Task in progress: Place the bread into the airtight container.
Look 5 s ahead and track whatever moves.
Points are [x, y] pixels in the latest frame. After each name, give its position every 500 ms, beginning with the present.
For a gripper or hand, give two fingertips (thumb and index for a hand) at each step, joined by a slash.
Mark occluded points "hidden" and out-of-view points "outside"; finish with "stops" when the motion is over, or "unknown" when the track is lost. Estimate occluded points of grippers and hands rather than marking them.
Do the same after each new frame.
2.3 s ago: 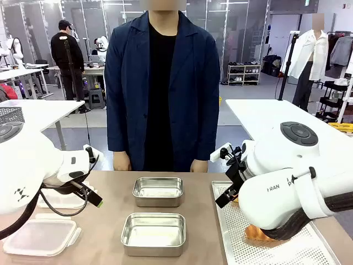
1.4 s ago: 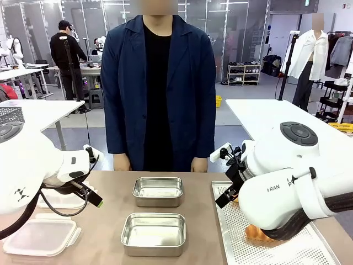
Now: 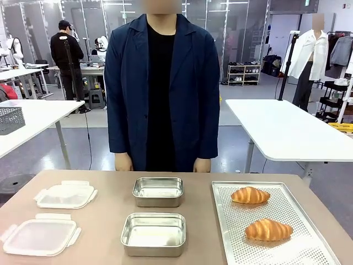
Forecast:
robot's right gripper: outside outside outside outside [324, 134]/[330, 162] [289, 176]/[294, 201] [276, 195]/[280, 218] [270, 205]/[275, 228] [270, 213]/[276, 236] [268, 225]/[272, 244] [268, 231]/[269, 238]

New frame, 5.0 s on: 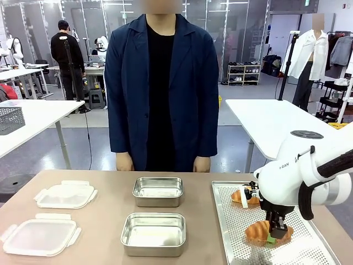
large golden croissant: [269, 232] [262, 218] [225, 209] [184, 210] [159, 218] [154, 224] [153, 229] [153, 234] stops
hand on the left: [133, 171]/[129, 177] [133, 171]/[128, 177] [125, 171]/[121, 177] [122, 171]/[118, 177] [128, 170]/[123, 177] outside outside outside outside outside [143, 167]/[139, 171]
robot's right gripper: [268, 231]/[269, 238] [262, 222]/[263, 227] [237, 210]/[236, 214] [181, 210]/[180, 214] [162, 219]/[160, 223] [158, 213]/[150, 232] [158, 209]/[148, 232] [158, 208]/[148, 232] [158, 208]/[148, 232] [158, 208]/[148, 232] [176, 193]/[166, 215]

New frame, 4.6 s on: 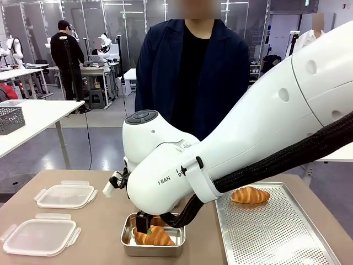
large clear plastic lid: [41, 236] [41, 236] [41, 236] [41, 236] [47, 219] [142, 185] [154, 227] stops
hand on the left: outside [143, 167]/[139, 171] [78, 191]/[71, 197] [13, 215]/[2, 223] [14, 214]/[9, 220] [106, 186]/[103, 194] [124, 225]/[115, 230] [140, 233]/[127, 241] [156, 240]/[139, 252] [149, 241]/[139, 256] [137, 235]/[134, 251]
hand on the right: outside outside outside [82, 212]/[89, 227] [85, 206]/[77, 220] [168, 176]/[177, 184] [184, 231]/[193, 238] [168, 233]/[179, 244] [152, 235]/[165, 250] [160, 238]/[165, 253] [173, 234]/[170, 247]
robot's right gripper: [158, 207]/[148, 232] [185, 188]/[174, 209] [246, 159]/[233, 174] [343, 128]/[327, 140] outside outside [284, 151]/[268, 159] [263, 173]/[246, 183] outside/[351, 148] outside outside

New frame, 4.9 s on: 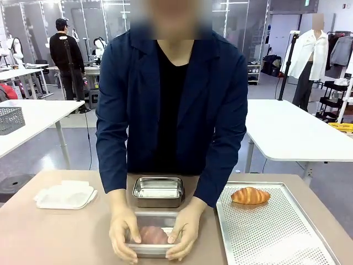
hand on the left: [138, 241]/[136, 257] [131, 213]/[127, 225] [123, 185]/[118, 193] [125, 168]/[119, 174] [137, 166]/[133, 171] [148, 160]/[147, 165] [164, 161]/[163, 165] [146, 164]/[144, 169] [128, 168]/[125, 174] [130, 169]/[126, 175] [139, 168]/[135, 175]
hand on the right: [170, 241]/[167, 254] [182, 208]/[181, 217] [194, 175]/[195, 180] [192, 158]/[194, 162] [184, 162]/[185, 168] [204, 164]/[205, 169] [204, 167]/[204, 172] [195, 168]/[197, 173] [186, 169]/[190, 173] [193, 170]/[197, 175] [202, 170]/[206, 176]
robot's right gripper: outside outside outside outside [300, 127]/[311, 152] [286, 157]/[296, 180] [286, 153]/[296, 176] [262, 167]/[273, 186] [253, 175]/[261, 192] [247, 180]/[254, 196] [247, 184]/[253, 200]

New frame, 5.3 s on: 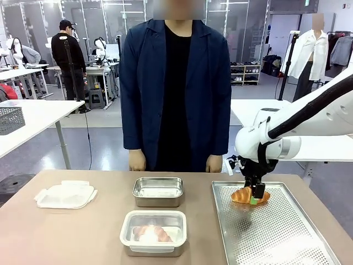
small golden croissant: [250, 195] [251, 195] [249, 184] [213, 173] [182, 166] [173, 175] [164, 185] [157, 193] stops
hand on the left: [145, 168]/[140, 174] [142, 167]/[138, 172] [137, 168]/[133, 174] [135, 169]/[131, 175] [134, 169]/[130, 175] [140, 168]/[136, 174] [147, 168]/[143, 173] [152, 167]/[149, 172] [154, 166]/[151, 171] [156, 165]/[152, 170] [153, 166]/[149, 171]
hand on the right: [207, 171]/[211, 176] [200, 170]/[204, 176] [196, 171]/[200, 177] [195, 171]/[199, 178] [195, 172]/[199, 178] [202, 171]/[206, 178] [209, 171]/[212, 177] [214, 171]/[217, 177] [216, 172]/[218, 178] [216, 172]/[220, 178] [213, 172]/[216, 178]
robot's right gripper: [247, 190]/[252, 203] [247, 192]/[251, 202] [246, 181]/[249, 189] [218, 162]/[219, 170] [176, 165]/[174, 173] [161, 174]/[159, 182] [161, 175]/[158, 186] [161, 172]/[157, 185] stops

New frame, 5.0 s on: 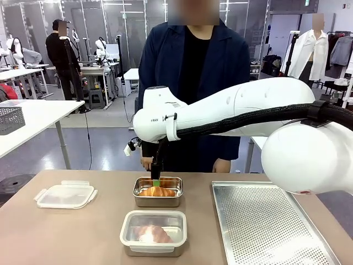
small clear plastic lid: [66, 195] [66, 195] [66, 195] [84, 181] [130, 163] [160, 169] [159, 179] [157, 187] stops
hand on the left: [153, 166]/[149, 171] [122, 168]/[118, 173] [52, 174]/[45, 179] [61, 173]/[60, 180] [104, 160]/[105, 166] [140, 167]/[134, 173] [143, 174]/[133, 182] [149, 183]/[137, 192] [161, 192]/[149, 200] [154, 192]/[146, 202] [143, 192]/[141, 204]
hand on the right: [213, 172]/[216, 178] [180, 172]/[183, 179] [102, 175]/[105, 187] [110, 172]/[110, 181] [153, 157]/[155, 163] [182, 167]/[187, 174] [178, 177]/[184, 187] [169, 186]/[178, 198] [151, 191]/[163, 200] [158, 192]/[164, 202] [168, 194]/[167, 203]
robot's right gripper: [161, 172]/[157, 184] [181, 134]/[173, 143] [242, 97]/[225, 102] [313, 92]/[290, 92] outside/[335, 93] outside/[328, 93] stops

